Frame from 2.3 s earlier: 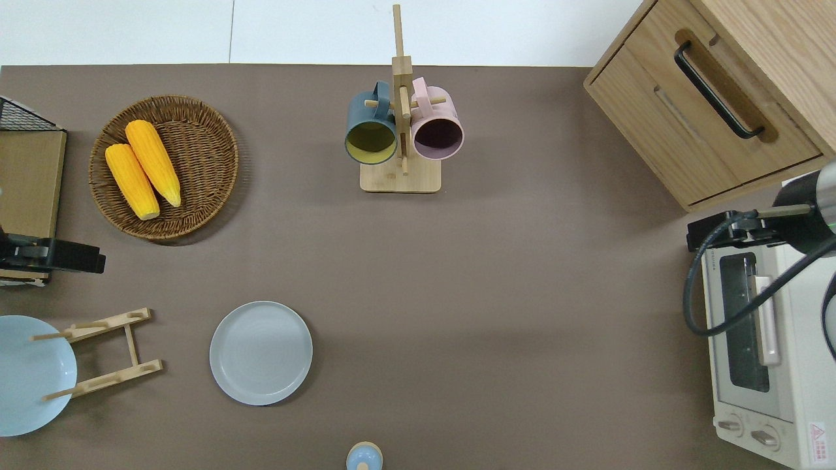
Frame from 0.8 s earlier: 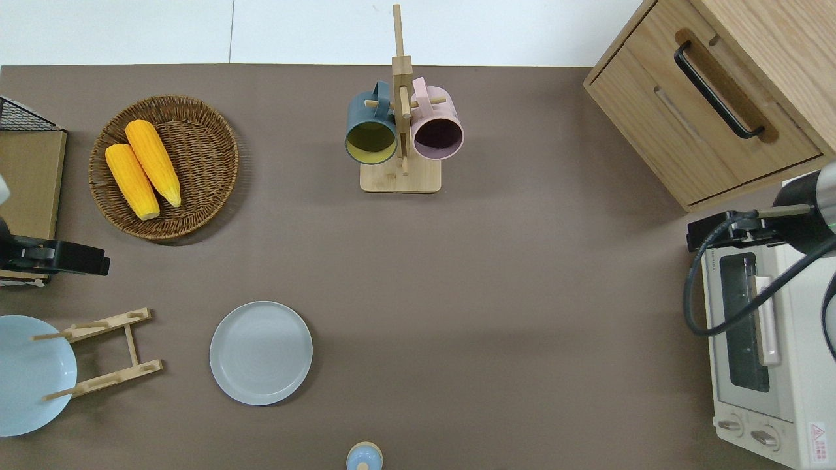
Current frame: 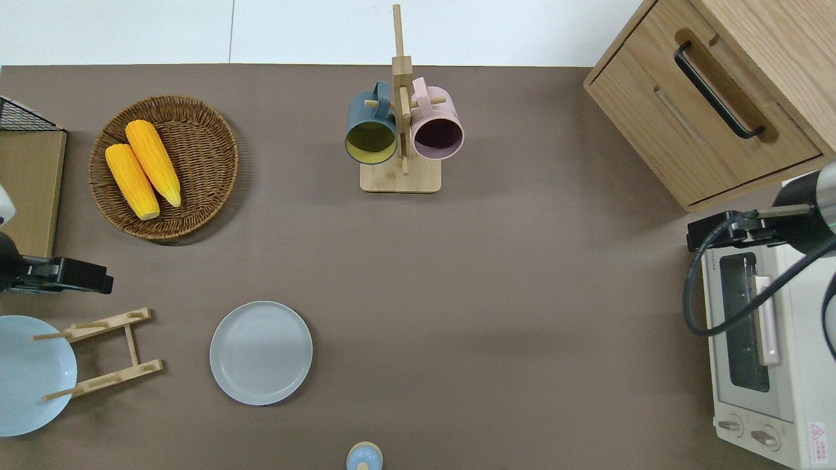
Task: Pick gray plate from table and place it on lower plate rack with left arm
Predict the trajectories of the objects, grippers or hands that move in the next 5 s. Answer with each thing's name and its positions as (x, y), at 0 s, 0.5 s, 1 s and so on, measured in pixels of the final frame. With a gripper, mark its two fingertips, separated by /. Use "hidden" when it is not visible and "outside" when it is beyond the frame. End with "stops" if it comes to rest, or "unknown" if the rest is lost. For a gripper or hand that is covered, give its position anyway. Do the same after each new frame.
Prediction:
gray plate: (261, 352) (261, 352) (261, 352) (261, 352) (261, 352) (261, 352) (263, 353) (270, 352) (273, 347) (266, 341) (246, 338)
robot's left gripper: (108, 288)/(42, 288) (153, 314)/(94, 313) (206, 338)/(153, 335) (251, 346)/(201, 344) (253, 344)/(204, 342) (255, 337)/(207, 337) (257, 337)/(212, 336) (241, 336)/(229, 336) (236, 336)/(234, 336) (225, 334)/(223, 334) (194, 338)/(194, 338)

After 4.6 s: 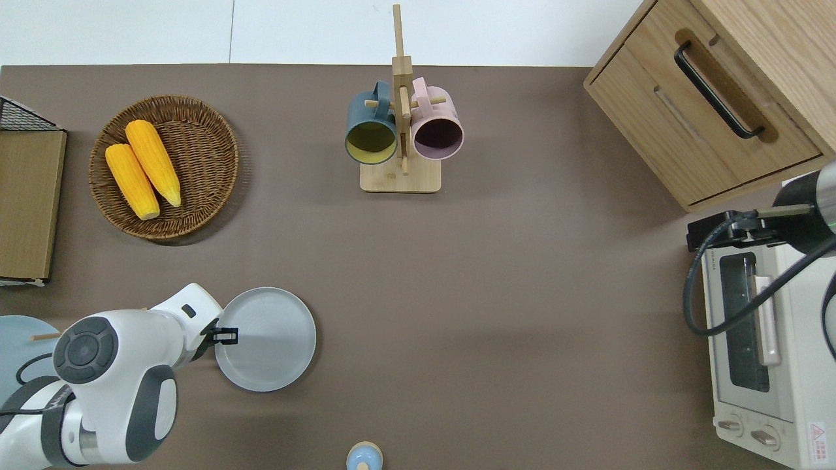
gray plate: (265, 339) (240, 338) (194, 343) (143, 349) (66, 356) (16, 360) (23, 360) (37, 360) (50, 359) hidden hidden
robot's left gripper: (221, 335)/(220, 335) (183, 340)/(182, 340) (112, 346)/(112, 346) (59, 351)/(58, 351) outside outside outside outside outside outside (13, 366)/(12, 366)

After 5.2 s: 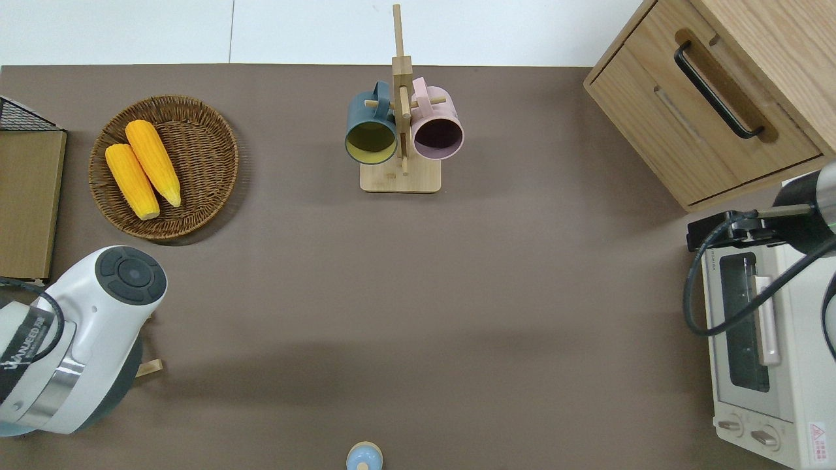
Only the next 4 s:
robot's left gripper: (16, 365)/(15, 365) (29, 361)/(28, 361) (40, 361)/(26, 363) (74, 352)/(3, 365) (80, 333)/(6, 347) (107, 296)/(26, 309) (144, 265)/(65, 274) (141, 255)/(68, 258) (141, 256)/(67, 257)

